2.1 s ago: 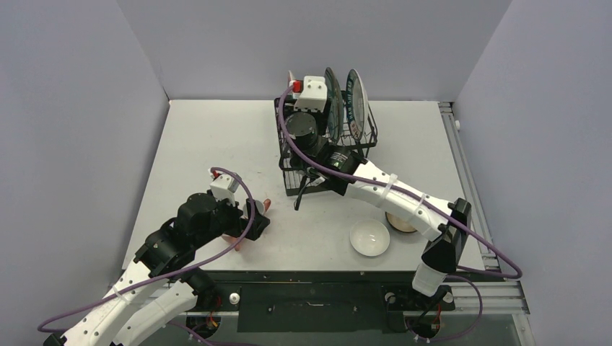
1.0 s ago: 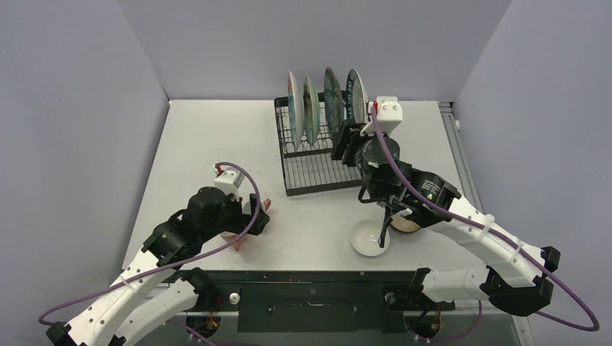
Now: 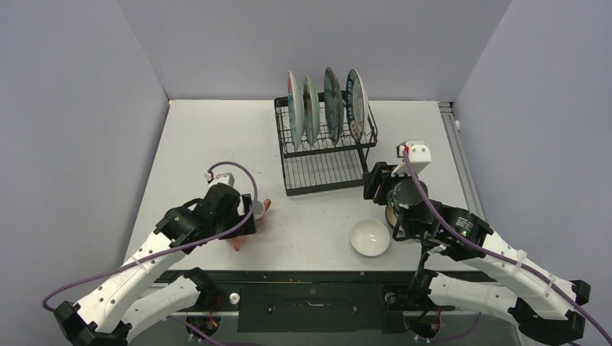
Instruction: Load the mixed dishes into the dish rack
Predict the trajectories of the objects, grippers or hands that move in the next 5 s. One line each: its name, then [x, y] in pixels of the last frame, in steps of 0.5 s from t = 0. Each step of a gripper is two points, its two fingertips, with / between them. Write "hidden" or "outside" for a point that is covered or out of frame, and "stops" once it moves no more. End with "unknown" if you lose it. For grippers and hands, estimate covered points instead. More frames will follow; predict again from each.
large pink mug: [231, 235] [231, 235] [231, 235] [231, 235] [232, 235] [236, 238] [253, 244] [275, 236] [294, 226] [297, 214] [298, 207]
robot's left gripper: [227, 231]/[254, 226] [233, 230]/[255, 228] [239, 229]/[251, 228] [243, 229]/[247, 229] [246, 229]/[246, 229] [249, 234]/[249, 234] [264, 237]/[264, 237] [285, 228]/[285, 228] [296, 220]/[296, 220] [294, 209]/[294, 209] [292, 204]/[292, 204]
robot's right gripper: [365, 174]/[380, 173] [369, 179]/[382, 179] [369, 182]/[380, 181] [368, 182]/[378, 182] [368, 183]/[378, 183] [366, 186]/[377, 186] [356, 196]/[372, 195] [347, 207]/[363, 203] [337, 211]/[352, 206] [328, 210]/[340, 207] [324, 210]/[332, 208]

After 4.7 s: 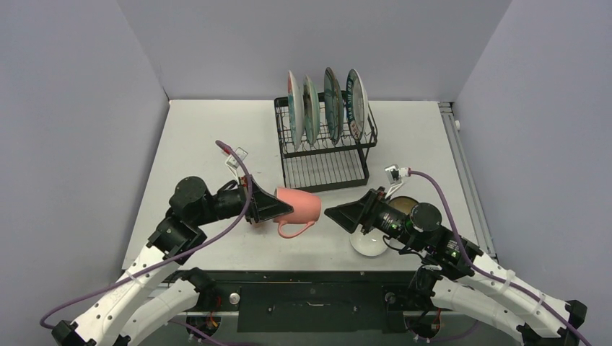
large pink mug: [297, 208] [299, 206] [298, 214] [297, 221] [298, 223] [298, 225] [298, 226] [298, 226] [298, 226] [301, 226] [309, 227]
robot's left gripper: [292, 206]/[292, 206] [292, 203]/[292, 203] [289, 204]/[289, 204] [287, 213]/[287, 213] [287, 216]/[287, 216] [288, 216]/[288, 216] [288, 217]/[288, 216] [288, 217]/[288, 217] [288, 217]/[288, 216] [290, 218]/[284, 213] [290, 219]/[283, 215]
robot's right gripper: [325, 209]/[334, 208] [325, 213]/[334, 207] [341, 220]/[351, 198] [342, 223]/[352, 188] [331, 238]/[337, 194] [315, 252]/[314, 209] [306, 250]/[305, 208] [301, 247]/[300, 208] [299, 243]/[299, 210] [302, 242]/[302, 210] [310, 243]/[312, 211]

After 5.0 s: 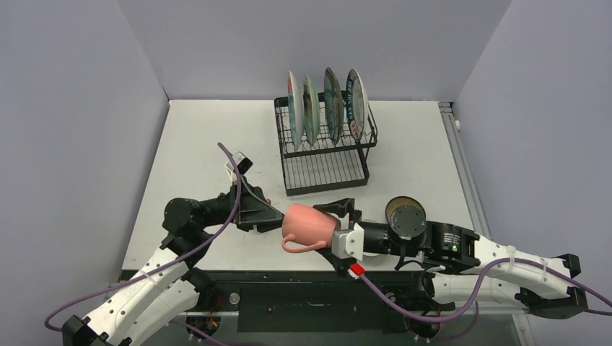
large pink mug: [310, 227] [318, 223] [319, 224] [319, 226] [319, 233] [317, 239] [308, 240] stops
robot's left gripper: [290, 219]/[283, 215] [290, 226]/[287, 223] [288, 231]/[288, 229] [278, 228]/[282, 231] [270, 212]/[277, 225] [272, 206]/[277, 231] [283, 220]/[280, 245] [294, 226]/[292, 249] [290, 229]/[290, 241] [288, 237]/[288, 239] [293, 231]/[293, 233]
robot's right gripper: [311, 243]/[312, 211] [318, 240]/[322, 208] [320, 242]/[325, 212] [321, 243]/[328, 214] [323, 249]/[330, 222] [320, 256]/[327, 230] [310, 254]/[318, 231] [301, 253]/[308, 230] [301, 254]/[307, 232] [301, 252]/[308, 231] [308, 246]/[316, 225]

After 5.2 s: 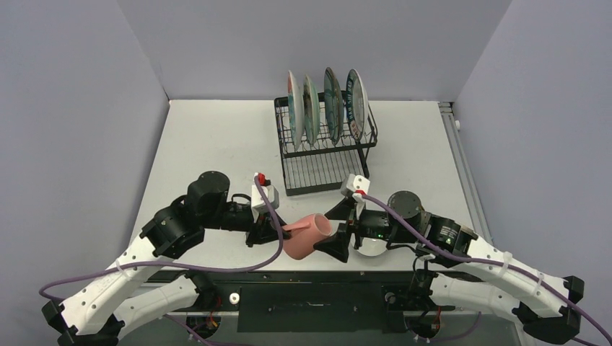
large pink mug: [306, 236] [305, 231] [308, 228] [306, 236] [304, 244] [303, 249] stops
robot's left gripper: [291, 231]/[291, 233] [292, 227]/[293, 229] [292, 225]/[292, 227] [285, 231]/[285, 233] [284, 238]/[283, 240] stops
robot's right gripper: [314, 245]/[322, 220] [326, 240]/[336, 211] [336, 232]/[349, 205] [332, 247]/[334, 215] [317, 252]/[316, 219] [309, 265]/[303, 229] [306, 270]/[299, 233] [304, 270]/[300, 233] stops

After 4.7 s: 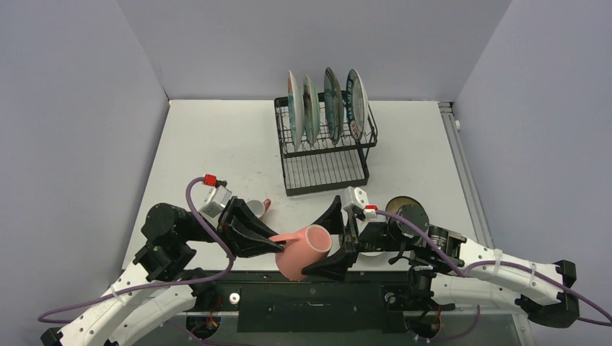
large pink mug: [302, 252] [303, 250] [312, 241] [321, 231] [327, 215] [332, 199] [338, 184] [343, 175] [345, 169] [345, 164] [345, 162]
robot's left gripper: [285, 242]/[284, 245] [286, 238]/[285, 242] [285, 225]/[282, 248] [281, 214]/[283, 241] [276, 212]/[283, 240] [272, 210]/[284, 237] [270, 210]/[285, 235] [268, 209]/[284, 232] stops
robot's right gripper: [302, 268]/[299, 239] [302, 265]/[302, 236] [310, 257]/[314, 230] [315, 243]/[326, 220] [321, 220]/[340, 205] [326, 200]/[346, 190] [328, 189]/[348, 181] [332, 177]/[352, 172] [332, 169]/[352, 164] [333, 162]/[353, 158] [335, 161]/[355, 158]

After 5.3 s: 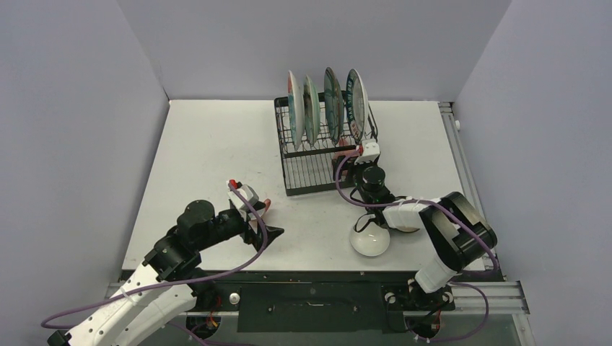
robot's left gripper: [267, 206]/[284, 228] [266, 205]/[283, 228] [266, 205]/[283, 227] [266, 205]/[283, 227] [266, 205]/[283, 227] [266, 205]/[283, 227] [266, 205]/[283, 228] [265, 205]/[283, 226] [257, 203]/[279, 219] [252, 206]/[276, 216] [250, 208]/[275, 216]
robot's right gripper: [335, 159]/[355, 157] [337, 163]/[357, 161] [341, 167]/[360, 166] [341, 167]/[360, 167] [340, 166]/[360, 167] [339, 166]/[361, 167] [339, 159]/[362, 160] [341, 164]/[365, 164] [345, 176]/[369, 173] [359, 187]/[384, 189] [365, 191]/[383, 194]

